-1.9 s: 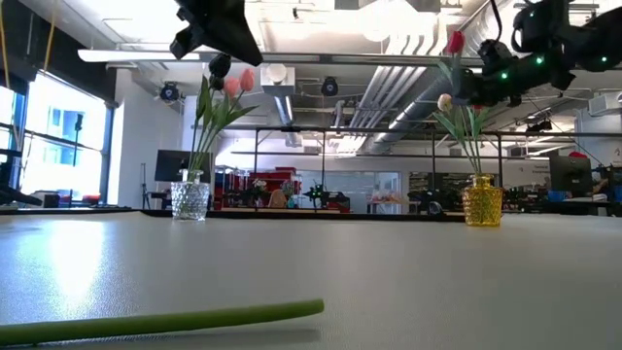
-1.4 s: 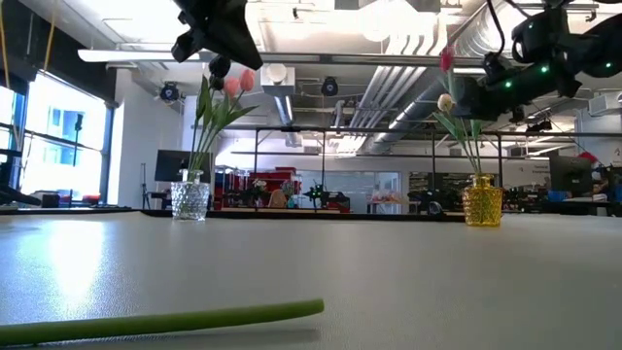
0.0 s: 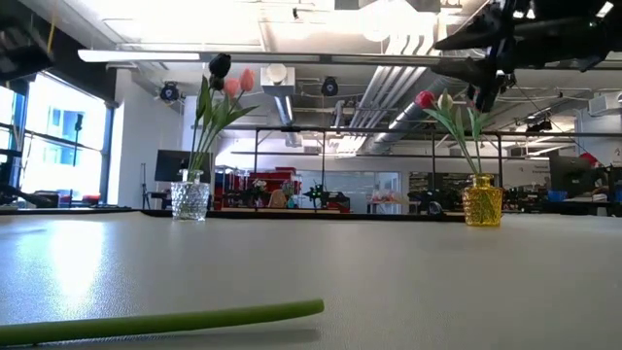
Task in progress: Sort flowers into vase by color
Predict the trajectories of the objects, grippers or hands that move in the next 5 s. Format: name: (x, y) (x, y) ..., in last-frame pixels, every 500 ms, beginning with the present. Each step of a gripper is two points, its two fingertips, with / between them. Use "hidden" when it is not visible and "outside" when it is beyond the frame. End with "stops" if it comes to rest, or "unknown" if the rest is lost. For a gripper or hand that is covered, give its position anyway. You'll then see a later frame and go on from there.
peach tulip: (151, 324) (151, 324) hidden hidden hidden hidden (375, 111) (364, 114) (365, 133) (397, 117) (436, 82)
robot's left gripper: outside outside outside outside (181, 133)/(181, 133) (338, 105)/(338, 105) (348, 113)/(348, 113) (363, 107)/(363, 107) (379, 91)/(378, 92) (362, 69)/(364, 66) (328, 61)/(329, 61)
robot's right gripper: (435, 50)/(432, 68) (437, 46)/(435, 72) (450, 76)/(450, 105) (433, 39)/(432, 71) (427, 18)/(424, 57) (385, 94)/(382, 129) (366, 93)/(363, 123) (363, 111)/(362, 126) (360, 153)/(360, 153) (384, 111)/(384, 111) (431, 87)/(431, 87)

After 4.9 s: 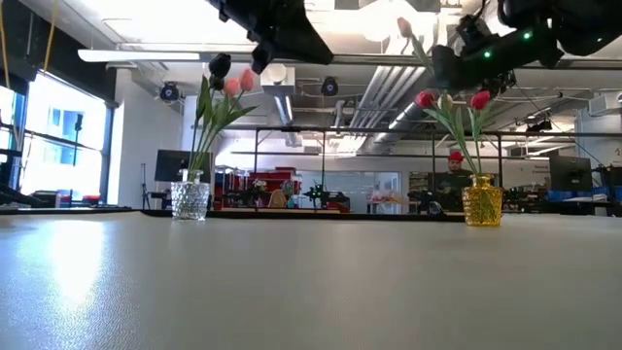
peach tulip: (433, 78) (446, 99) (456, 121) (458, 139) stops
robot's left gripper: (331, 61)/(331, 61) (327, 61)/(327, 60) (323, 74)/(323, 73) (322, 75)/(323, 75) (313, 50)/(314, 49) (264, 32)/(264, 32) (249, 43)/(249, 43) (265, 25)/(265, 24) outside (197, 20)/(197, 20) (173, 17)/(173, 17)
robot's right gripper: (426, 85)/(426, 85) (448, 98)/(448, 98) (455, 121)/(456, 121) (459, 105)/(469, 111) (446, 78)/(449, 88) (430, 75)/(430, 75) (421, 130)/(421, 130) (413, 25)/(413, 25) outside (406, 27)/(406, 27) (466, 17)/(466, 17)

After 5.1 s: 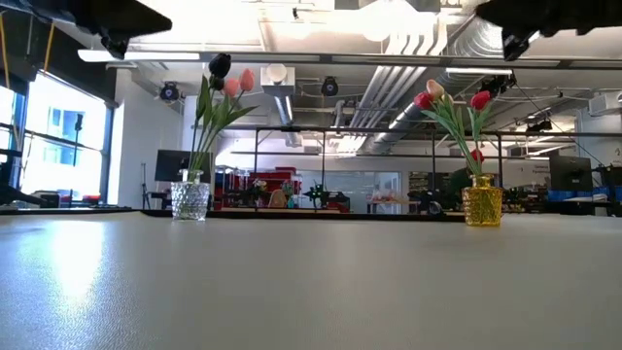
robot's left gripper: (174, 25)/(174, 25) (212, 56)/(212, 56) (192, 22)/(192, 22) (186, 61)/(186, 61) (159, 57)/(159, 57) (165, 85)/(165, 85) (162, 50)/(162, 50) (162, 78)/(162, 78) (157, 71)/(157, 71) (161, 89)/(161, 89) (161, 87)/(161, 87)
robot's right gripper: (474, 15)/(474, 15) outside outside (482, 36)/(482, 36) (513, 14)/(513, 14) (490, 38)/(490, 38) (495, 21)/(495, 21) (487, 46)/(487, 46) (488, 40)/(488, 40) stops

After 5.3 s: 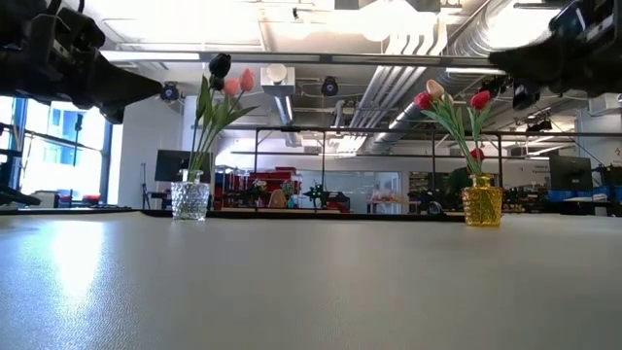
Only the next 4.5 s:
robot's right gripper: (490, 56)/(490, 56) (491, 101)/(491, 101) stops

